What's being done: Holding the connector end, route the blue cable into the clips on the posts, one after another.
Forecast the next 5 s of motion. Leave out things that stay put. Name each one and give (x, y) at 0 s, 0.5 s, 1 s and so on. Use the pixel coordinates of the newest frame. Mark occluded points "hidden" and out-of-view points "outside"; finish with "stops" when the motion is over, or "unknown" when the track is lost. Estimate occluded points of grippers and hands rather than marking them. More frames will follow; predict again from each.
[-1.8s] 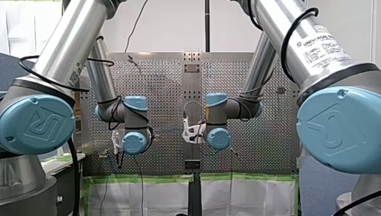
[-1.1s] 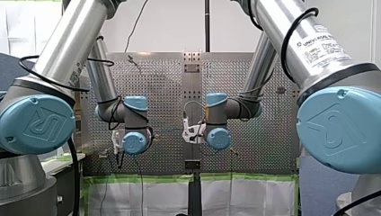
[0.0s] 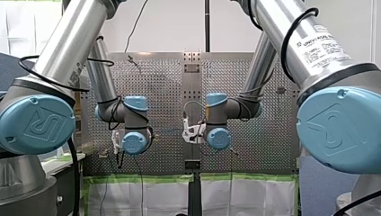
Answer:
blue cable: (138, 166) (138, 166) (138, 166) (138, 166) (138, 166) (137, 168) (137, 171) (137, 171) (135, 169) (132, 162) (130, 150)
robot's left gripper: (150, 132) (150, 132) (150, 132) (150, 132) (150, 132) (149, 137) (148, 137) (148, 137) (145, 139) (141, 132) (141, 118)
robot's right gripper: (203, 128) (203, 128) (203, 128) (203, 128) (203, 128) (204, 141) (205, 149) (205, 149) (204, 145) (200, 124) (195, 103)

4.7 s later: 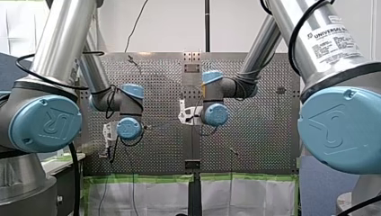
blue cable: (130, 158) (130, 145) (127, 134) (124, 127) (124, 123) (123, 121) (121, 121) (119, 121) (117, 121) stops
robot's left gripper: (140, 128) (141, 109) (135, 90) (130, 75) (129, 75) (127, 62) (120, 59) (118, 59) (120, 60) stops
robot's right gripper: (198, 117) (194, 91) (190, 85) (183, 83) (177, 71) (172, 65) (167, 61) (163, 61) (164, 60) (165, 58) (162, 59)

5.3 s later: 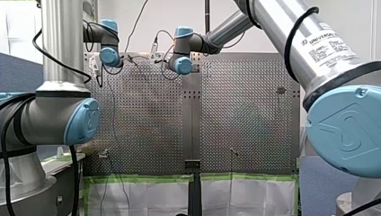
blue cable: (114, 121) (113, 121) (112, 121) (114, 121) (117, 121) (120, 122) (121, 122) (124, 122) stops
robot's left gripper: (121, 60) (120, 61) (120, 61) (121, 66) (121, 67) (122, 69) (120, 73) (123, 73) (123, 63) (122, 61) (126, 56)
robot's right gripper: (162, 59) (164, 60) (169, 61) (176, 62) (176, 62) (177, 62) (177, 63) stops

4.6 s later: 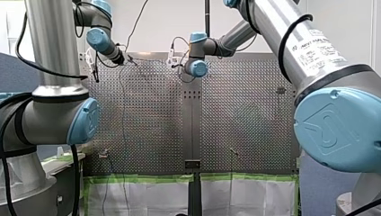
robot's left gripper: (122, 59) (127, 56) (128, 56) (128, 56) (133, 55) (141, 50) (146, 56) (148, 59) (147, 61) (147, 56) (145, 61)

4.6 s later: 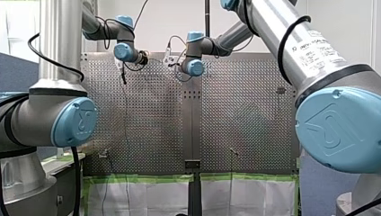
blue cable: (126, 121) (126, 121) (126, 121) (125, 121) (124, 121) (122, 121) (116, 119) (111, 117) (110, 116) (110, 115) (109, 112)
robot's left gripper: (147, 57) (145, 61) (146, 61) (146, 61) (146, 61) (146, 61) (150, 69) (155, 77) (158, 88) (168, 100) (173, 108)
robot's right gripper: (175, 63) (176, 63) (176, 64) (176, 64) (176, 64) (176, 65) (180, 70) (184, 82) (191, 97) (193, 104) (199, 115)

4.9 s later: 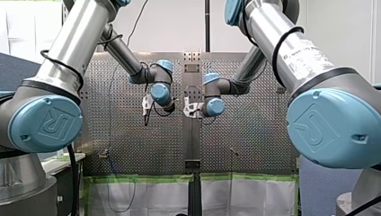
blue cable: (110, 112) (107, 111) (105, 109) (107, 108) (106, 104) (115, 106) (119, 108) (121, 108) stops
robot's left gripper: (173, 107) (175, 116) (177, 129) (184, 138) (193, 143) (197, 154) (201, 158) (210, 163) (215, 155) (221, 162) (222, 162)
robot's right gripper: (197, 113) (202, 126) (206, 133) (213, 137) (220, 151) (228, 158) (237, 163) (246, 165) (251, 165) (255, 164) (263, 164)

